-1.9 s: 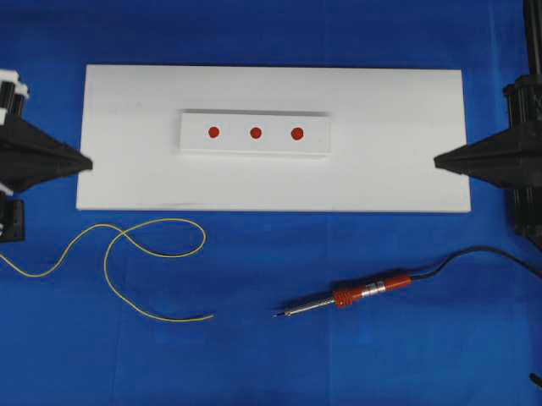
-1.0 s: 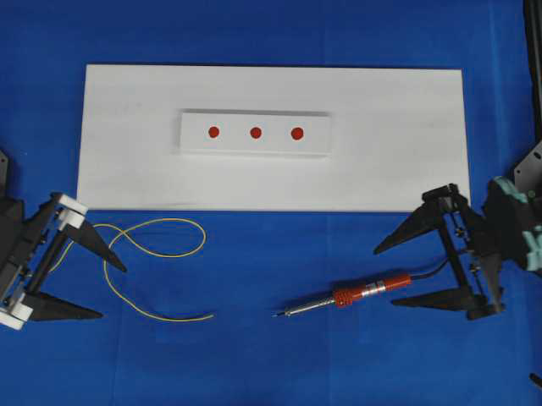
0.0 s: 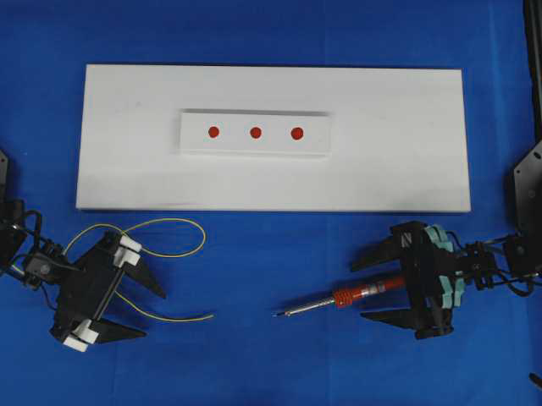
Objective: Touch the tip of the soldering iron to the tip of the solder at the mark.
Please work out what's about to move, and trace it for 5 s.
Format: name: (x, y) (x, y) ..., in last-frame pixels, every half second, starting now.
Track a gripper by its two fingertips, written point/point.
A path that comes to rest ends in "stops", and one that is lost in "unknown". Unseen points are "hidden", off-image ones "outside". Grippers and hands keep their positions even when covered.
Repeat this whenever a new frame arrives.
red-handled soldering iron: (349, 295) (348, 293) (352, 288) (357, 283) (357, 259) (353, 192) (355, 132) (356, 127) (353, 126) (343, 126) (329, 126)
yellow solder wire: (120, 264) (120, 266) (118, 264) (116, 260) (115, 246) (117, 214) (119, 193) (117, 194) (115, 197) stops
robot's left gripper: (160, 299)/(136, 341) (150, 319)/(147, 324) (155, 323)/(152, 328) (141, 311)/(138, 316) (141, 284)/(139, 291) (173, 187)/(173, 193) (176, 134)/(177, 139) (175, 143)/(176, 149) (158, 150)/(159, 155) (167, 158)/(168, 163) (172, 159)/(173, 164)
robot's right gripper: (368, 317)/(360, 269) (362, 297)/(361, 291) (362, 299)/(361, 292) (374, 297)/(372, 290) (373, 281)/(371, 273) (362, 190)/(362, 183) (365, 138)/(367, 132) (365, 138)/(367, 131) (362, 136)/(364, 130) stops

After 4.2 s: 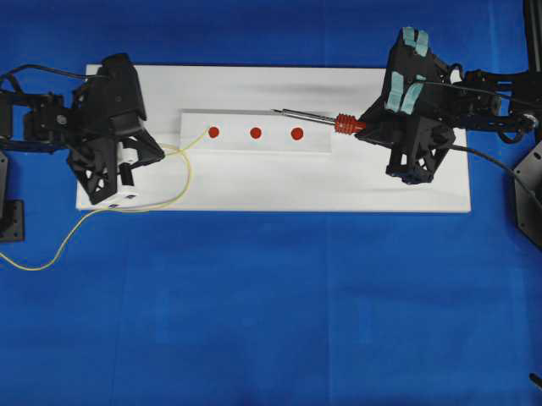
red-handled soldering iron: (351, 125) (338, 126) (324, 126) (310, 128) (298, 132) (288, 135) stops
robot's left gripper: (164, 153)/(165, 158) (170, 159)/(171, 164) (172, 159)/(173, 164) (172, 162)/(173, 167) (171, 162)/(172, 167) (171, 162)/(173, 167) (173, 161)/(174, 166) (172, 160)/(174, 165) (173, 159)/(174, 164) (173, 158)/(174, 163) (169, 153)/(171, 158)
robot's right gripper: (360, 136)/(362, 129) (360, 136)/(362, 130) (352, 137)/(354, 131) (313, 137)/(315, 131) (295, 143)/(297, 137) (296, 144)/(298, 138) stops

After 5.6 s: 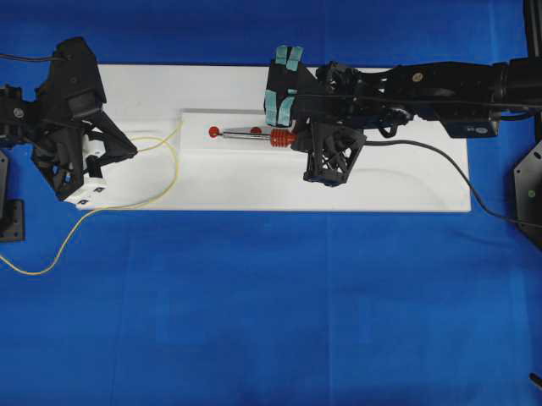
red-handled soldering iron: (285, 138) (317, 129) (348, 133) (346, 132) (345, 133) (342, 135) (330, 138) stops
yellow solder wire: (103, 195) (103, 195) (106, 196) (116, 198) (126, 196) stops
robot's left gripper: (135, 148)/(136, 153) (135, 147)/(136, 153) (140, 147)/(141, 153) (190, 149)/(192, 154) (218, 160)/(219, 165) stops
robot's right gripper: (294, 148)/(296, 141) (330, 140)/(332, 134) (356, 143)/(358, 136) (355, 143)/(357, 136) (355, 143)/(357, 136) (351, 145)/(353, 139) (338, 148)/(340, 142) stops

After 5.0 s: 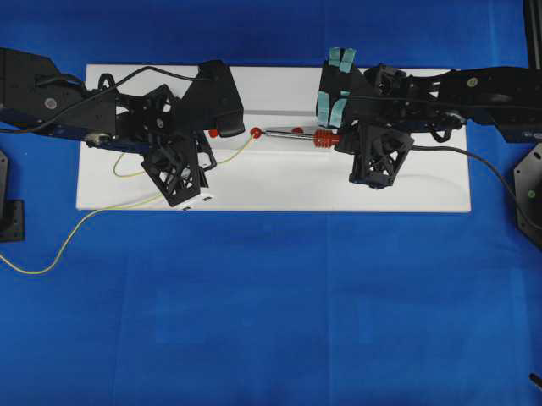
red-handled soldering iron: (329, 139) (329, 139) (329, 139) (329, 139) (329, 138) (340, 135) (370, 136) (383, 137) (383, 137) (381, 138) (373, 142)
yellow solder wire: (128, 197) (128, 197) (127, 197) (125, 195) (116, 196) (116, 196) (117, 196) (130, 195) (146, 195) stops
robot's left gripper: (217, 161)/(219, 166) (217, 161)/(219, 166) (217, 161)/(219, 166) (209, 157)/(211, 162) (182, 153)/(183, 159) (181, 153)/(183, 158) (182, 153)/(183, 158) (230, 152)/(231, 158) (260, 162)/(262, 167) stops
robot's right gripper: (339, 149)/(341, 142) (339, 148)/(341, 142) (339, 148)/(341, 142) (339, 148)/(341, 142) (339, 148)/(341, 142) (354, 145)/(355, 138) (393, 147)/(395, 140) (393, 148)/(394, 141) (393, 147)/(395, 141) (394, 149)/(396, 142) (383, 153)/(385, 147)

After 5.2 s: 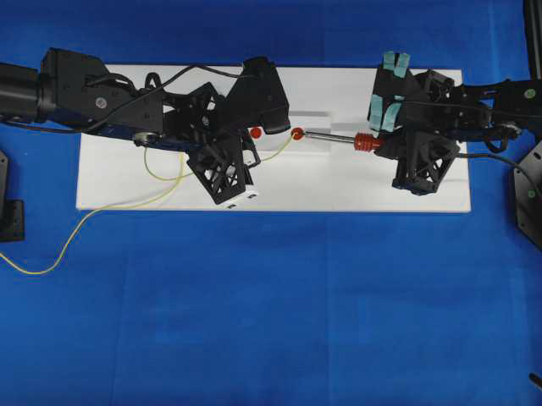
red-handled soldering iron: (370, 143) (370, 143) (370, 143) (370, 143) (370, 143) (370, 143) (370, 143) (370, 143) (372, 142) (376, 140) (398, 139)
yellow solder wire: (147, 195) (147, 195) (148, 195) (148, 195) (148, 195) (148, 195) (148, 195) (147, 195) (141, 193) (130, 191) (127, 191)
robot's left gripper: (261, 159)/(263, 164) (259, 160)/(261, 165) (263, 159)/(264, 164) (262, 159)/(264, 164) (262, 159)/(264, 164) (262, 160)/(264, 165) (262, 159)/(264, 164) (262, 160)/(264, 165) (235, 148)/(236, 153) (214, 146)/(216, 151) (211, 147)/(213, 153)
robot's right gripper: (380, 153)/(382, 146) (381, 153)/(383, 147) (381, 153)/(383, 147) (381, 153)/(383, 146) (381, 152)/(383, 146) (381, 153)/(383, 147) (381, 152)/(383, 146) (381, 153)/(383, 146) (381, 152)/(383, 146) (384, 150)/(386, 144) (411, 149)/(413, 143)

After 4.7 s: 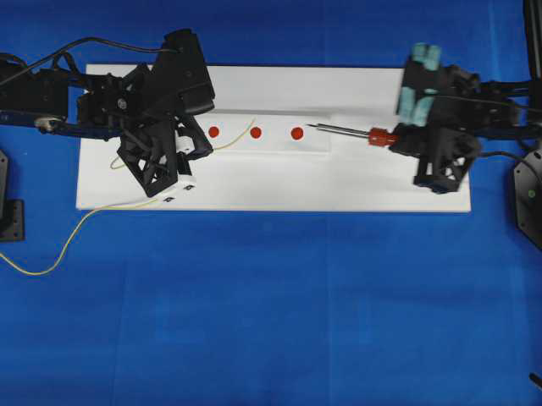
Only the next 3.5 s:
red-handled soldering iron: (384, 138) (400, 153) (392, 222) (375, 278) (356, 301) (349, 304) stops
yellow solder wire: (128, 191) (126, 200) (127, 245) (126, 271) (124, 276) stops
robot's left gripper: (213, 147)/(215, 153) (208, 149)/(210, 155) (186, 256)/(185, 262) (173, 336)/(172, 342) (172, 319)/(165, 341) (166, 301)/(151, 349) (158, 236)/(142, 291) (103, 137)/(93, 197)
robot's right gripper: (396, 149)/(398, 142) (410, 150)/(413, 143) (406, 226)/(406, 219) (389, 297)/(388, 290) (369, 308)/(368, 301) (371, 334)/(361, 279) (392, 268)/(381, 207) (449, 182)/(449, 118)

